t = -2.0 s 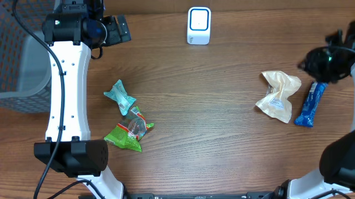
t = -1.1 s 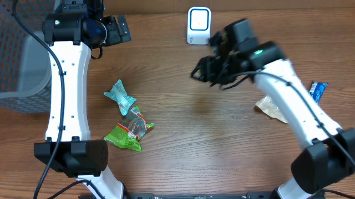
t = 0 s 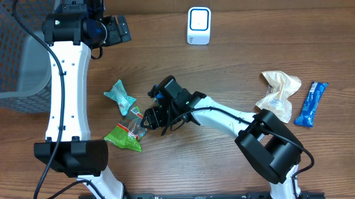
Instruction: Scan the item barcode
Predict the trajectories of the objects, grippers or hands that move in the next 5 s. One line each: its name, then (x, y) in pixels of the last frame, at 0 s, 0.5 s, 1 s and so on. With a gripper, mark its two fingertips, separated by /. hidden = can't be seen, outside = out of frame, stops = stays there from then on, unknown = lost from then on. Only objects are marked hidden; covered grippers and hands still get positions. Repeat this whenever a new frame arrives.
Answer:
green Haribo candy bag: (130, 130) (130, 130) (141, 125) (162, 114) (181, 104) (181, 104) (181, 104) (181, 105) (186, 105) (194, 104) (194, 104)
robot's right gripper: (141, 126)/(153, 123) (139, 128)/(148, 126) (156, 123)/(156, 123) (192, 101)/(195, 100) (187, 90)/(198, 90) (174, 104)/(185, 105) (177, 106)/(186, 109) (174, 106)/(188, 111) (182, 116)/(187, 117) (199, 119)/(205, 114) (198, 93)/(218, 92)

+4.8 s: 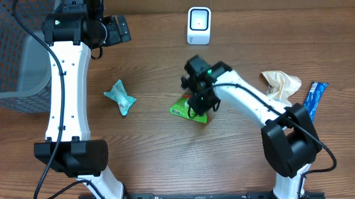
green Haribo candy bag: (194, 104) (194, 104) (196, 106) (200, 107) (201, 108) (201, 108) (201, 108) (201, 108) (201, 108) (201, 107) (205, 106)
robot's right gripper: (196, 110)/(206, 102) (193, 104)/(211, 109) (194, 107)/(197, 107) (204, 113)/(209, 106) (202, 82)/(225, 80) (206, 83)/(229, 92) (207, 98)/(224, 110) (203, 104)/(220, 120) (200, 102)/(215, 117) (201, 106)/(212, 114) (214, 106)/(223, 107)

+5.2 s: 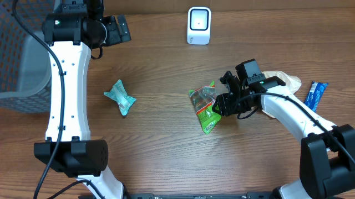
green Haribo candy bag: (206, 106) (204, 105) (205, 105) (204, 108) (201, 95) (203, 74) (206, 58) (207, 59) (212, 63) (233, 78) (234, 88)
robot's right gripper: (213, 110)/(223, 108) (208, 95)/(223, 92) (205, 94)/(220, 93) (200, 100)/(200, 100) (200, 91)/(200, 91) (192, 60)/(192, 60) (206, 49)/(206, 49) (207, 50)/(207, 50) (209, 54)/(209, 54) (221, 66)/(221, 66) (229, 69)/(229, 69)

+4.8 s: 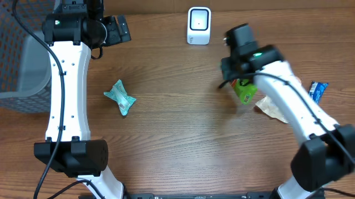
green Haribo candy bag: (243, 86) (222, 89) (201, 92) (190, 97) (195, 97) (197, 97) (199, 97) (197, 81) (192, 53) (194, 26) (195, 31)
robot's right gripper: (233, 69)/(233, 69) (222, 71)/(222, 71) (191, 85)/(199, 77) (171, 96)/(185, 87) (190, 92)/(205, 88) (185, 103)/(201, 98) (189, 94)/(207, 87) (198, 94)/(198, 94) (196, 57)/(196, 57) (206, 20)/(206, 20) (201, 33)/(201, 33)

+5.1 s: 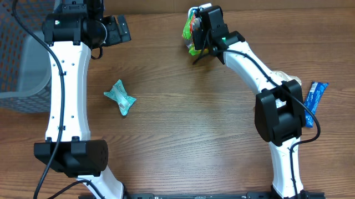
green Haribo candy bag: (195, 33) (202, 40) (208, 47) (222, 56) (247, 69) (272, 81) (297, 95) stops
robot's left gripper: (97, 41)/(126, 32) (97, 41)/(126, 32) (97, 41)/(126, 32) (97, 41)/(126, 32) (97, 41)/(126, 32) (97, 41)/(126, 32) (97, 41)/(126, 32) (97, 41)/(126, 32) (97, 39)/(126, 30) (100, 53)/(127, 44) (109, 87)/(132, 78)
robot's right gripper: (202, 33)/(202, 33) (200, 38)/(200, 38) (207, 35)/(207, 35) (220, 56)/(220, 56) (248, 63)/(248, 63) (267, 77)/(267, 77) (298, 83)/(306, 86) (265, 61)/(276, 66) (193, 64)/(205, 63) (172, 71)/(186, 70) (224, 60)/(237, 64)

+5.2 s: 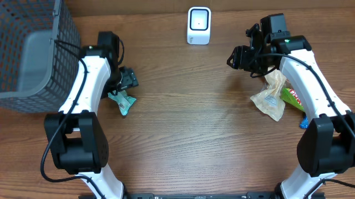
small teal packet: (120, 97) (126, 96) (158, 91) (191, 93) (191, 93) (192, 94) (195, 92) (203, 88) (218, 77) (218, 78) (215, 80)
robot's left gripper: (110, 94)/(132, 86) (119, 97)/(125, 95) (160, 87)/(166, 85) (179, 83)/(193, 80) (135, 65)/(159, 56) (130, 66)/(154, 56) stops
robot's right gripper: (227, 63)/(241, 66) (228, 65)/(242, 67) (228, 65)/(242, 68) (228, 66)/(242, 69) (199, 78)/(214, 79) (189, 91)/(203, 92) (193, 93)/(193, 93) (204, 86)/(204, 86) (221, 74)/(221, 74) (210, 87)/(212, 83) (192, 101)/(201, 93)

